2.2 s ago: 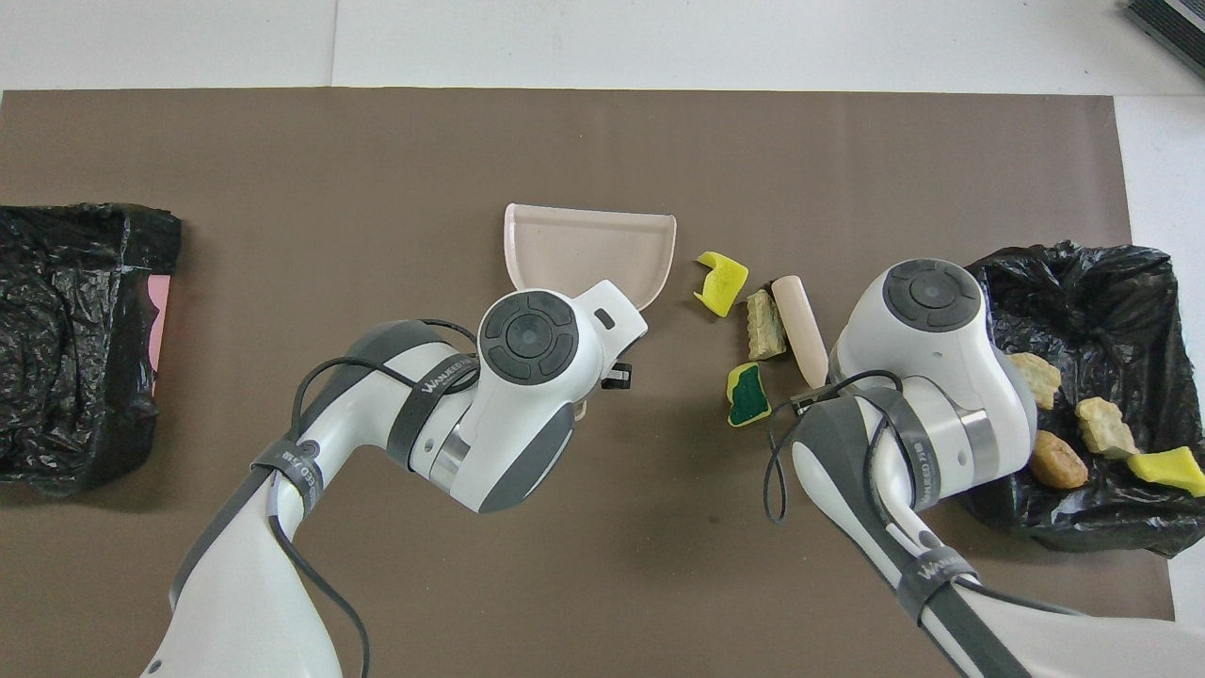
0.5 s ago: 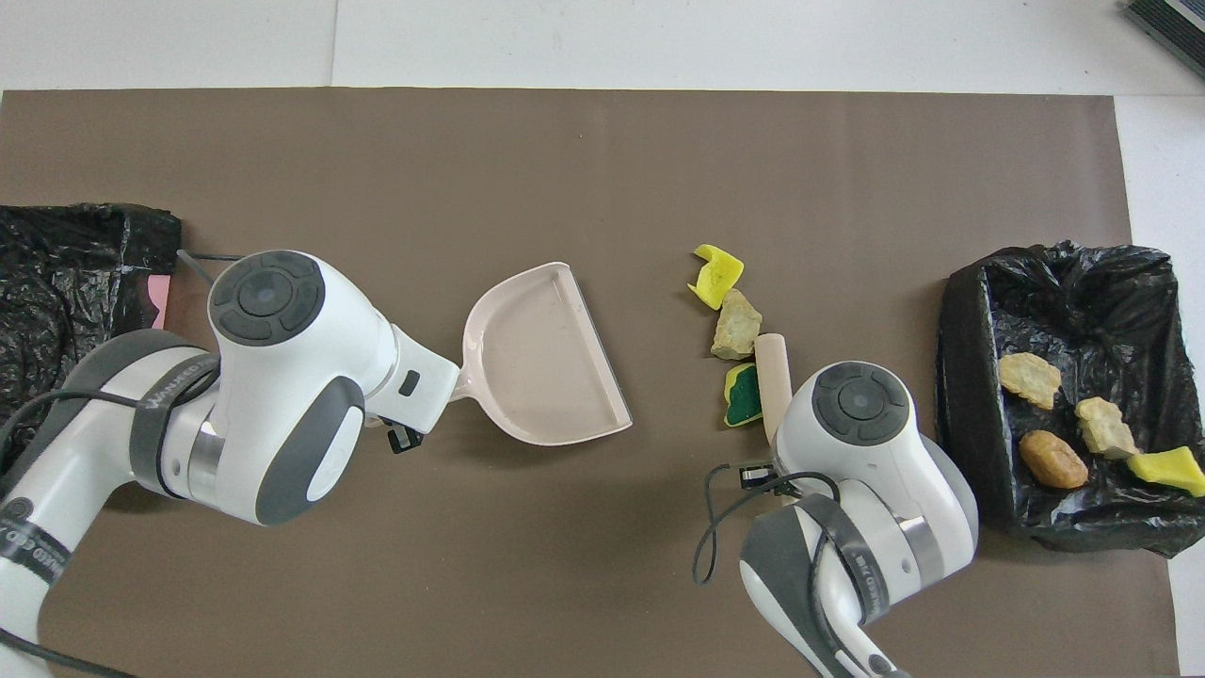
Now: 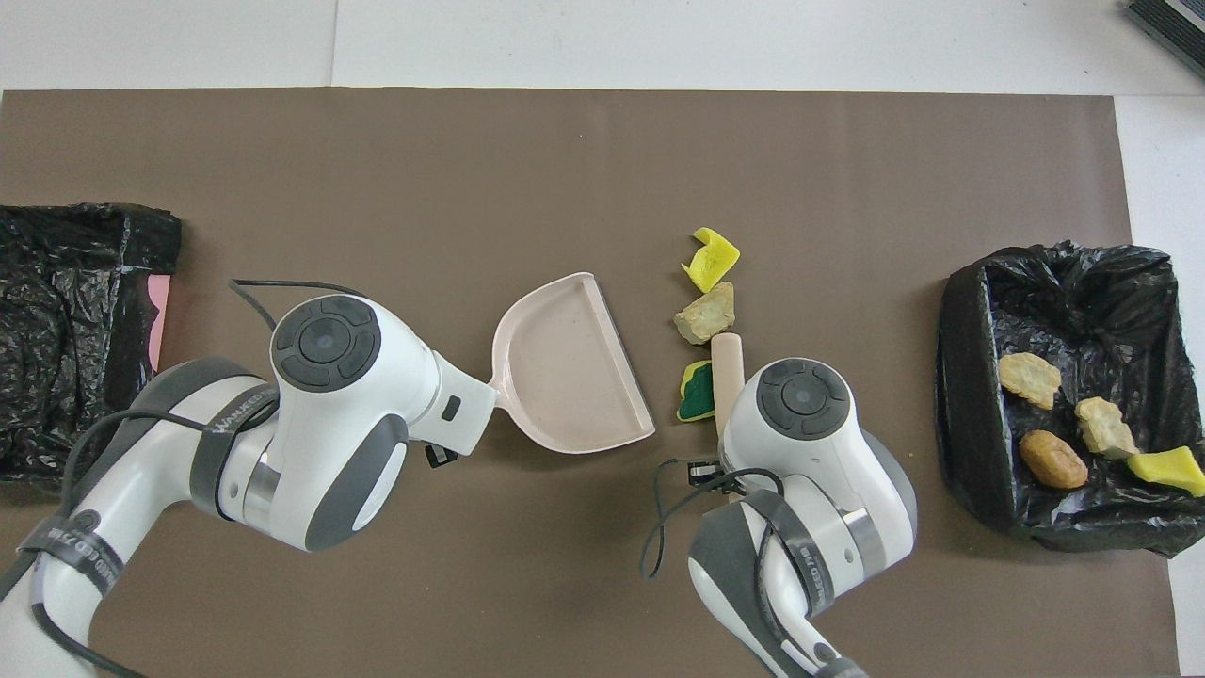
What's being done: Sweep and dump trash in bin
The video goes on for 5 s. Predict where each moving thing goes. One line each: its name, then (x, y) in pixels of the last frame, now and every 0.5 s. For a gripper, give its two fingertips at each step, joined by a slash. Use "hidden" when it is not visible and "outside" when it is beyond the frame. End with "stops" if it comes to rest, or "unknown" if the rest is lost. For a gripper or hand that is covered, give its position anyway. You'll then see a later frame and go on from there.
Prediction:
beige dustpan: (550, 373) (552, 371) (549, 368) (548, 364) (548, 361) (548, 360) (548, 359) (548, 357) (533, 341) (459, 291) (309, 269)
beige hand brush: (736, 435) (670, 448) (637, 438) (737, 361) (785, 308) (726, 329) (667, 384) (676, 398) (762, 384) (763, 397) (659, 460)
yellow sponge scrap: (712, 258) (712, 258) (712, 258) (712, 258) (704, 262) (660, 288) (602, 333) (587, 344) (575, 321) (496, 260) (350, 232)
tan foam chunk: (706, 315) (702, 315) (702, 315) (702, 315) (699, 317) (673, 336) (608, 382) (582, 394) (571, 371) (503, 314) (362, 285)
green and yellow sponge scrap: (699, 392) (629, 403) (557, 403) (535, 381) (535, 377) (535, 377) (534, 377) (533, 375) (518, 356) (446, 311) (303, 293)
robot's left gripper: (445, 422)/(437, 400) (451, 426)/(442, 404) (450, 424)/(440, 402) (450, 423)/(440, 402) (452, 421)/(441, 400) (452, 421)/(441, 400) (452, 421)/(441, 401) (453, 418)/(441, 398) (452, 415)/(439, 395) (386, 387)/(368, 369) (231, 375)/(209, 361)
robot's right gripper: (746, 483)/(727, 484) (685, 504)/(667, 507) (649, 499)/(630, 504) (763, 415)/(744, 420) (819, 333)/(801, 339) (752, 370)/(735, 378) (679, 427)/(661, 433) (702, 442)/(683, 447) (801, 435)/(781, 439) (809, 461)/(785, 467) (689, 522)/(667, 526)

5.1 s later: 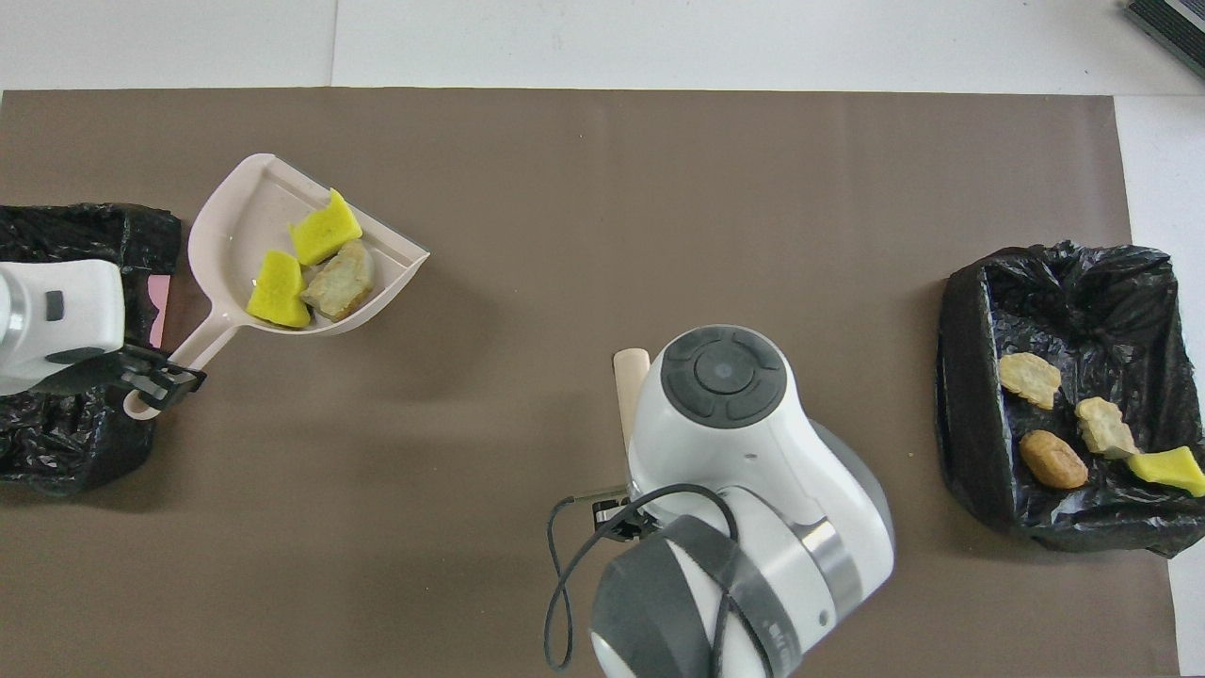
beige dustpan: (284, 266) (132, 297) (16, 336) (4, 369) hidden hidden hidden (32, 227) (166, 220) (395, 243) (547, 264)
beige hand brush: (642, 471) (586, 525) (549, 562) stops
yellow sponge scrap: (326, 228) (155, 260) (24, 290) hidden (22, 343) (11, 349) (9, 350) (9, 350) (9, 350) hidden (9, 350)
tan foam chunk: (339, 281) (168, 317) (29, 355) (9, 379) (30, 403) (32, 411) (32, 411) (32, 411) (32, 411) hidden (32, 411)
green and yellow sponge scrap: (279, 290) hidden hidden hidden hidden hidden hidden (81, 316) (81, 316) hidden (81, 316)
robot's left gripper: (196, 377)/(175, 362) outside outside outside outside outside outside outside outside (354, 362)/(326, 353) (557, 374)/(532, 370)
robot's right gripper: (670, 532)/(647, 535) (585, 604)/(564, 606) (562, 617)/(542, 618) (566, 618)/(542, 620) (591, 601)/(514, 605) (655, 509)/(570, 514) (749, 405)/(660, 416) (902, 339)/(810, 348) (1029, 315)/(936, 311) (1127, 310)/(1031, 298) (1157, 324)/(1057, 310)

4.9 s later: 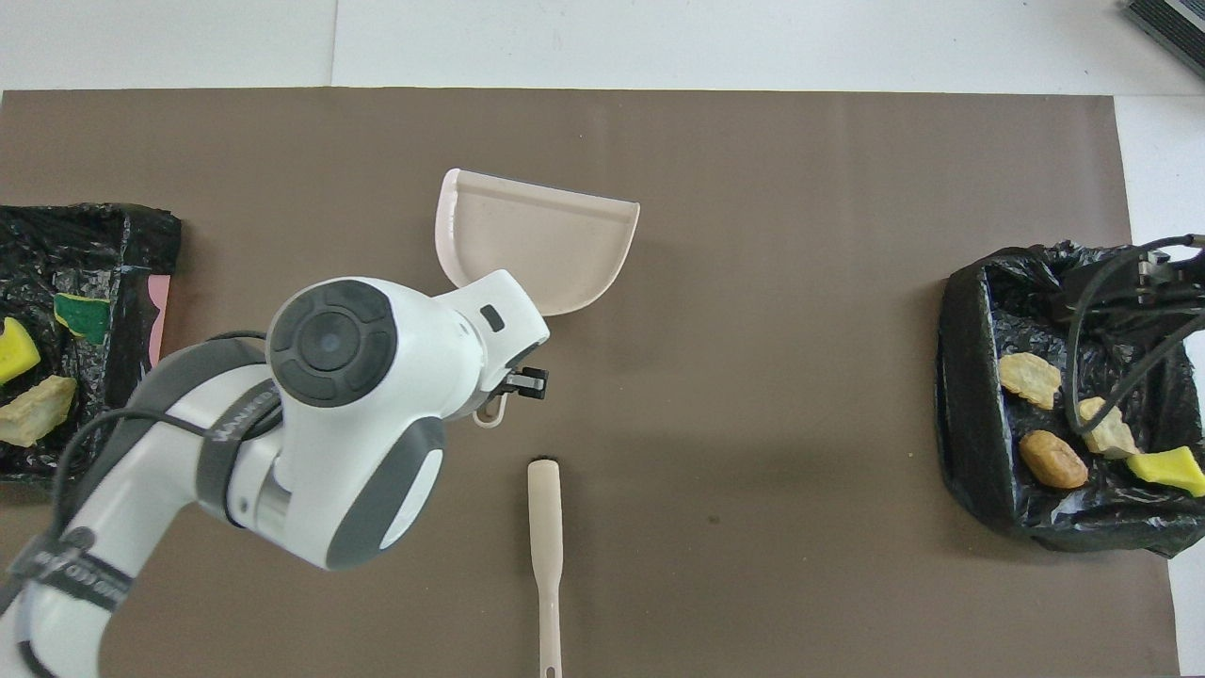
beige dustpan: (531, 258) (586, 278) (597, 290) (595, 301) stops
robot's left gripper: (511, 377)/(485, 372) (579, 381)/(555, 378) (589, 392)/(566, 389) (587, 399)/(563, 396) (586, 394)/(546, 390) (509, 345)/(439, 352) (370, 330)/(295, 339) (240, 337)/(161, 341) (157, 314)/(65, 315) (93, 317)/outside (83, 335)/outside

